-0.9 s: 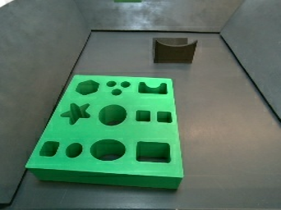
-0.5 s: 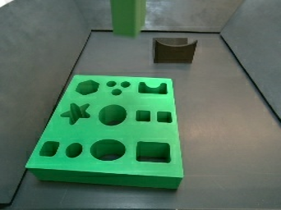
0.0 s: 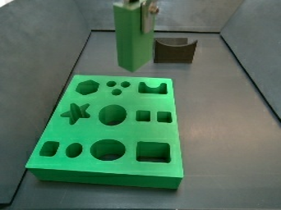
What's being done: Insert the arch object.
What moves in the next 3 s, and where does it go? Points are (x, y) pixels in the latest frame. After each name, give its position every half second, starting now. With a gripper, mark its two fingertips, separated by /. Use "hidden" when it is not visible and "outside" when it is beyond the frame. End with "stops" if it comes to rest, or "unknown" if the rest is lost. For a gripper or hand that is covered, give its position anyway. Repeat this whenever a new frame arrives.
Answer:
green arch block: (134, 34) (138, 46) (144, 53) (150, 60) (156, 68) stops
robot gripper: (148, 32)/(124, 30) (146, 46)/(132, 41) (149, 54)/(140, 48) (152, 62)/(148, 55) (155, 70)/(156, 62) (157, 70)/(157, 63) (158, 70)/(158, 63)

